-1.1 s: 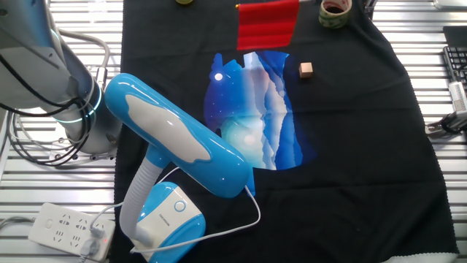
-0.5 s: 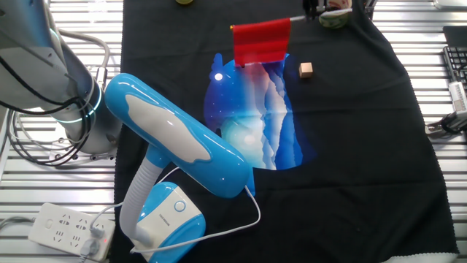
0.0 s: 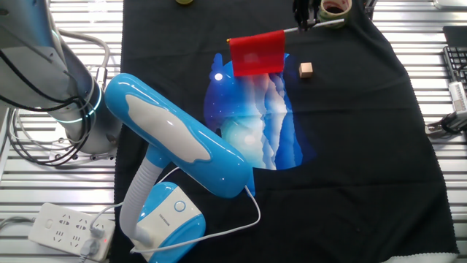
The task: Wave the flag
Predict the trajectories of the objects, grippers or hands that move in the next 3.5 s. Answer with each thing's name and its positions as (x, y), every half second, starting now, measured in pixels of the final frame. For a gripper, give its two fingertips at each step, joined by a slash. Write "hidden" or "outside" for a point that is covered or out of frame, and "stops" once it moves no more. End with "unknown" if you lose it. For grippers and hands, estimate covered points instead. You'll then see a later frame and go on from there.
red flag with white pole: (263, 52) (264, 58) (264, 64) (263, 67) (263, 68) (263, 72) stops
black gripper: (301, 32)/(306, 28) (301, 40)/(306, 35) (299, 47)/(304, 42) (298, 50)/(303, 45) (298, 50)/(304, 44) (299, 51)/(307, 44) (299, 53)/(308, 43) (301, 40)/(311, 30)

